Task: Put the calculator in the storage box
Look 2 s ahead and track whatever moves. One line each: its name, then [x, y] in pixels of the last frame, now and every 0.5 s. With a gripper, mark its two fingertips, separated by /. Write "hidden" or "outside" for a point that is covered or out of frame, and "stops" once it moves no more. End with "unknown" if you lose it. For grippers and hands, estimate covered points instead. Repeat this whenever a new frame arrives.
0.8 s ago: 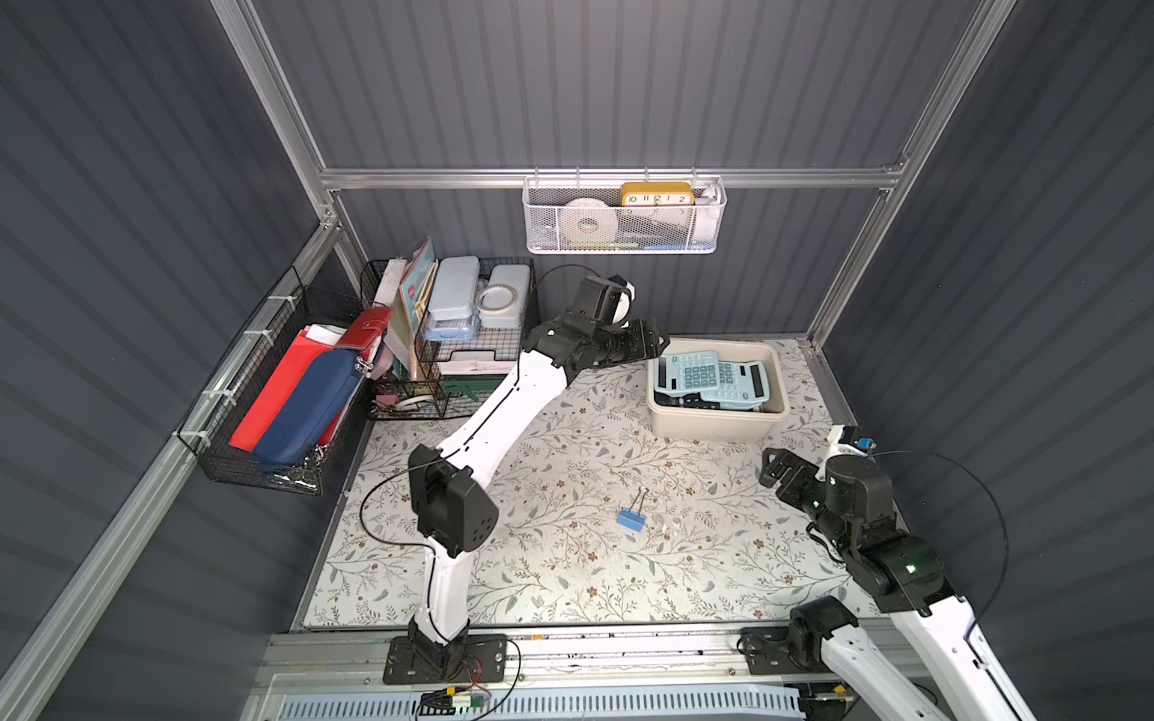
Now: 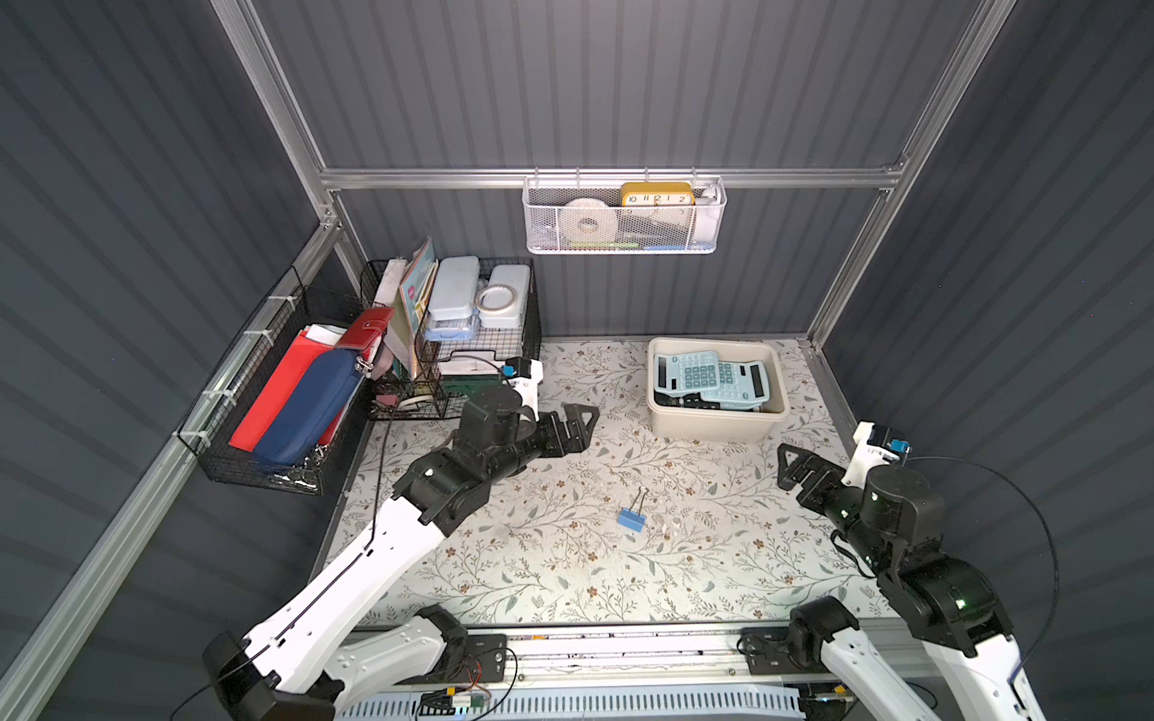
robot's left gripper: [551, 413]/[594, 409] [515, 451]/[560, 443] [455, 447]/[502, 432] [419, 445]/[464, 429] [436, 421]/[480, 415]
robot's right gripper: [781, 447]/[824, 468] [757, 460]/[803, 472] [778, 454]/[829, 469] [787, 448]/[833, 468] [754, 431]/[798, 439]

